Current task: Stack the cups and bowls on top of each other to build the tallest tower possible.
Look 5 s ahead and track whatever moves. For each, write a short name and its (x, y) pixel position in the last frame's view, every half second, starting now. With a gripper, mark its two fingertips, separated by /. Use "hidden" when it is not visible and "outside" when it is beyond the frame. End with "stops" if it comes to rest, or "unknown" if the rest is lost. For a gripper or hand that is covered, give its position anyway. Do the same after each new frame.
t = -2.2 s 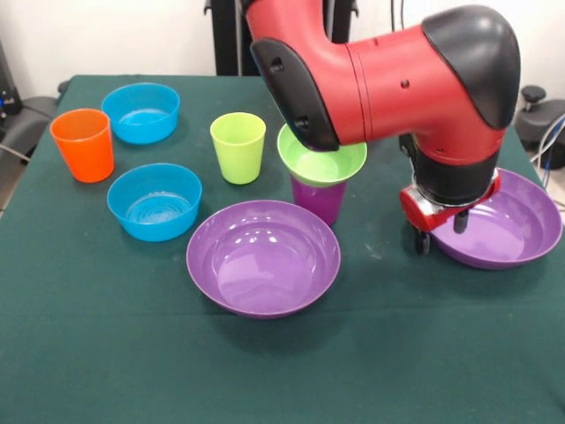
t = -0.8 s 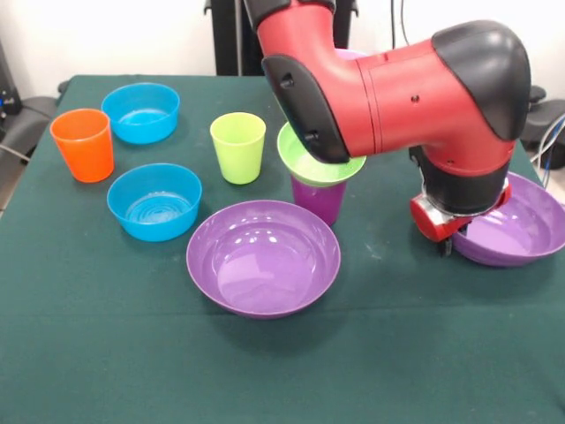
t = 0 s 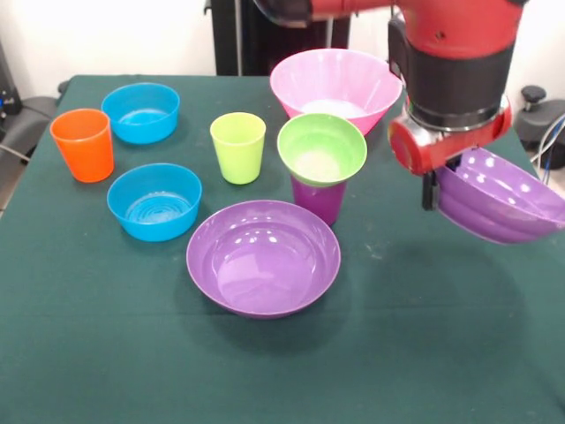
purple bowl: (501, 194) (473, 158) (398, 116) (326, 81) (329, 59) (349, 51) (368, 44) (370, 44) (360, 48) (350, 48) (347, 48)
gripper: (442, 201)/(442, 201) (410, 164)/(410, 164) (318, 121)/(318, 121) (245, 80)/(245, 80) (256, 65)/(256, 65) (282, 59)/(282, 59) (300, 56)/(300, 56) (300, 58)/(300, 58) (292, 60)/(292, 60) (282, 60)/(282, 60) (280, 59)/(280, 59)

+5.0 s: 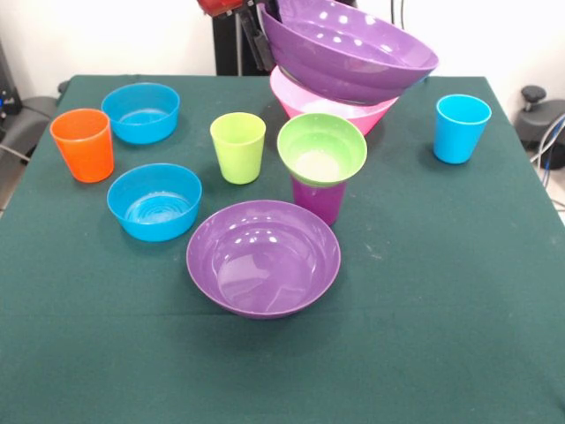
purple bowl: (347, 48) (353, 46) (359, 44) (357, 43) (349, 46) (346, 48) stops
gripper: (280, 59)/(280, 59) (285, 59)/(285, 59) (292, 57)/(292, 57) (290, 56)/(290, 56) (282, 57)/(282, 57) stops

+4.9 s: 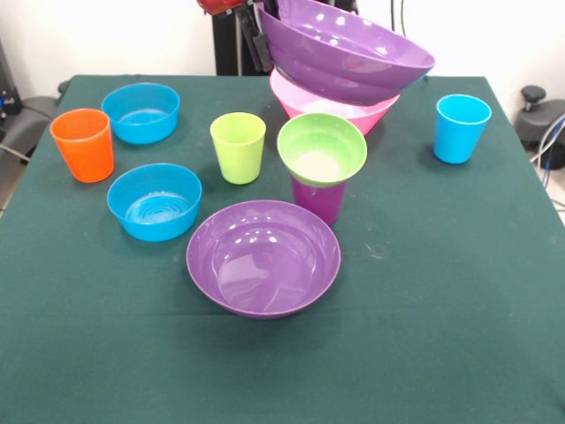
purple bowl: (344, 50) (347, 49) (349, 48) (349, 48) (349, 48) (350, 47) (351, 46) (354, 48) (345, 67) (318, 92) (320, 98)
gripper: (278, 60)/(278, 60) (281, 59)/(281, 59) (282, 59)/(282, 59) (282, 59)/(282, 59) (282, 59)/(282, 59) (283, 59)/(283, 59) (286, 58)/(286, 58) (291, 57)/(291, 57) (279, 83)/(279, 83) (251, 114)/(251, 114) (258, 121)/(258, 121)

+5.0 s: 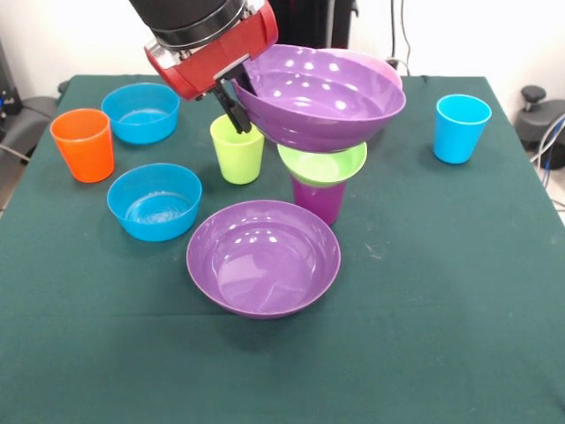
purple bowl: (319, 98) (331, 96) (334, 103) (331, 113) (328, 122) (329, 124) (329, 123) (330, 111) (332, 103) (331, 101) (328, 96)
gripper: (257, 121)/(257, 121) (269, 119)/(269, 119) (275, 126)/(275, 126) (273, 140)/(273, 140) (273, 147)/(273, 147) (274, 149)/(274, 149) (275, 148)/(275, 148) (276, 140)/(276, 140) (277, 131)/(277, 131) (276, 129)/(276, 129) (272, 124)/(272, 124)

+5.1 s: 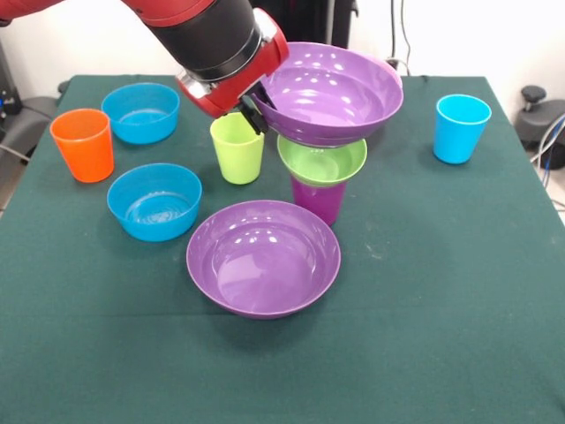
purple bowl: (327, 95) (328, 89) (335, 88) (343, 89) (344, 89) (340, 91) (328, 109) (324, 118) (322, 119) (320, 123) (321, 128)
gripper: (272, 123)/(272, 123) (274, 118)/(274, 118) (281, 117)/(281, 117) (288, 117)/(288, 117) (289, 116)/(289, 116) (287, 116)/(287, 116) (270, 136)/(270, 136) (270, 140)/(270, 140) (269, 141)/(269, 141) (262, 144)/(262, 144) (269, 152)/(269, 152)

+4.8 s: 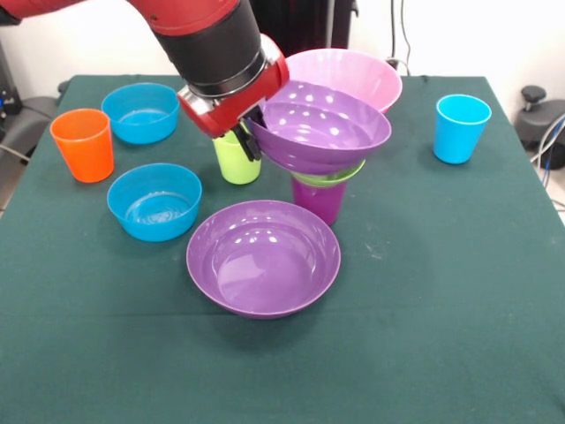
purple bowl: (318, 126) (326, 130) (327, 129) (328, 128) (329, 128) (328, 125) (323, 110) (314, 91) (319, 88) (333, 91) (342, 98)
gripper: (264, 149)/(264, 149) (275, 155)/(275, 155) (277, 156)/(277, 156) (278, 156)/(278, 156) (280, 154)/(280, 154) (280, 153)/(280, 153) (274, 135)/(274, 135) (261, 116)/(261, 116) (265, 113)/(265, 113) (281, 119)/(281, 119) (290, 126)/(290, 126)

